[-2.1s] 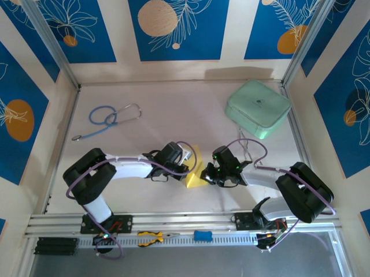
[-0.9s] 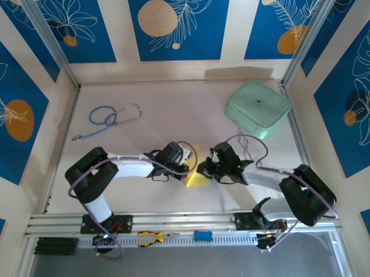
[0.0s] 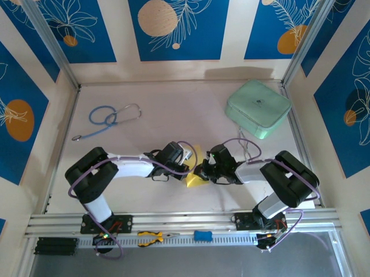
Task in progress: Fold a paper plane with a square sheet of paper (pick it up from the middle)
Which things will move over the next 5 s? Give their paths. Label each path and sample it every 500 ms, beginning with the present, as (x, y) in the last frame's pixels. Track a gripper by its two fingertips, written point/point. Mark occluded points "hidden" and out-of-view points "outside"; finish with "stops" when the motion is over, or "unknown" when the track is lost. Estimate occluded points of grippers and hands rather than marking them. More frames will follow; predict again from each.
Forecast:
robot's left gripper: (186, 172)/(187, 172) (186, 172)/(187, 172) (186, 172)/(187, 172) (186, 172)/(187, 172) (187, 172)/(187, 172) (187, 172)/(187, 172) (187, 172)/(187, 172) (187, 172)/(187, 172) (179, 164)/(183, 165) (191, 170)/(192, 170) (191, 175)/(192, 175)
robot's right gripper: (194, 173)/(194, 173) (195, 166)/(195, 166) (196, 168)/(196, 168) (194, 164)/(194, 164) (196, 169)/(197, 169) (204, 163)/(204, 164) (198, 163)/(198, 164) (199, 167)/(200, 167) (196, 167)/(197, 167) stops

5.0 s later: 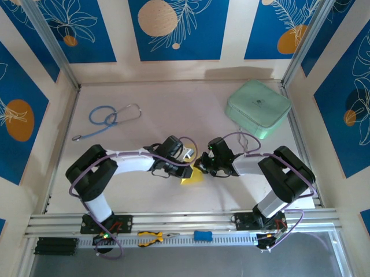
robot's left gripper: (191, 175)/(191, 175) (188, 180)/(188, 180) (186, 181)/(187, 181) (183, 183)/(183, 183) (177, 186)/(178, 186) (186, 174)/(186, 175) stops
robot's right gripper: (195, 166)/(195, 167) (195, 166)/(195, 167) (195, 167)/(195, 167) (195, 167)/(195, 167) (195, 167)/(195, 167) (195, 167)/(195, 167) (195, 166)/(195, 167) (193, 167)/(193, 167) (192, 170)/(192, 170) (196, 166)/(197, 166) (204, 162)/(204, 162)

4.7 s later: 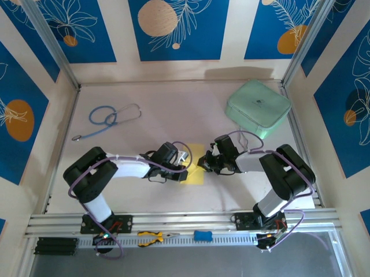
robot's left gripper: (186, 177)/(187, 177) (186, 177)/(187, 177) (186, 177)/(187, 177) (186, 178)/(187, 178) (190, 173)/(191, 173) (195, 173)/(195, 173) (193, 175)/(194, 175) (186, 181)/(186, 181) (179, 185)/(179, 185) (186, 177)/(187, 177) (185, 179)/(186, 179)
robot's right gripper: (199, 165)/(199, 165) (205, 159)/(205, 159) (196, 169)/(196, 169) (196, 167)/(196, 167) (198, 167)/(198, 167) (198, 167)/(198, 167) (196, 167)/(197, 167) stops

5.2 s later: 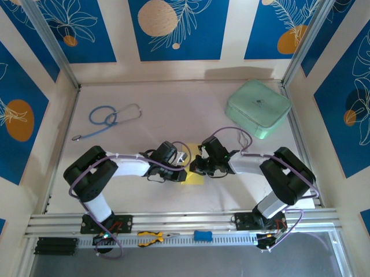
robot's left gripper: (185, 179)/(186, 179) (187, 178)/(187, 178) (188, 178)/(188, 178) (187, 178)/(187, 178) (191, 165)/(193, 165) (187, 170)/(187, 170) stops
robot's right gripper: (191, 169)/(191, 169) (195, 168)/(195, 168) (205, 163)/(205, 163) (209, 159)/(209, 160) (201, 178)/(205, 180) (199, 181)/(205, 184) (197, 179)/(203, 182) (195, 168)/(201, 172) (198, 164)/(203, 167) (199, 163)/(203, 165) (200, 164)/(201, 164)

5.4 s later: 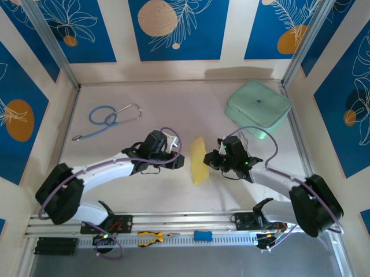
yellow folded paper: (199, 160) (212, 156) (220, 155) (209, 161) (196, 164) (194, 164) (194, 164) (194, 164) (192, 164) (190, 164) (188, 164)
robot's left gripper: (180, 161)/(184, 161) (163, 154)/(172, 156) (147, 154)/(161, 154) (127, 156)/(144, 152) (121, 157)/(139, 152) (136, 157)/(155, 153) (151, 159)/(168, 157) (157, 161)/(173, 159) (162, 164)/(175, 161) (169, 166)/(179, 163) (175, 170)/(181, 168)
robot's right gripper: (204, 160)/(205, 160) (215, 154)/(215, 154) (220, 152)/(220, 152) (210, 155)/(211, 155) (189, 162)/(192, 161) (189, 159)/(196, 159) (203, 163)/(205, 163) (201, 163)/(202, 164) (201, 164)/(202, 165) (196, 168)/(197, 168) (195, 168)/(195, 168)

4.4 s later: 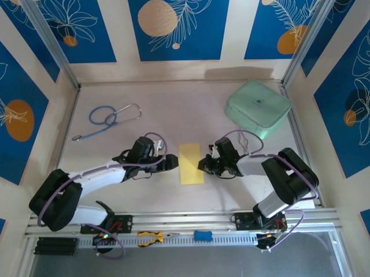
yellow folded paper: (191, 164) (189, 164) (187, 164) (187, 164) (187, 164) (187, 164) (186, 163) (185, 162) stops
robot's left gripper: (167, 165)/(178, 163) (174, 170)/(181, 167) (175, 171)/(181, 169) (176, 171)/(181, 169) (177, 171)/(181, 169) (178, 170)/(180, 169) (177, 166)/(177, 166) stops
robot's right gripper: (198, 168)/(199, 168) (195, 168)/(195, 168) (195, 168)/(195, 168) (195, 168)/(195, 168) (195, 168)/(195, 168) (195, 168)/(195, 168) (188, 167)/(195, 167) (176, 187)/(182, 176) (176, 182)/(180, 174) (178, 178)/(181, 173) (180, 176)/(181, 174)

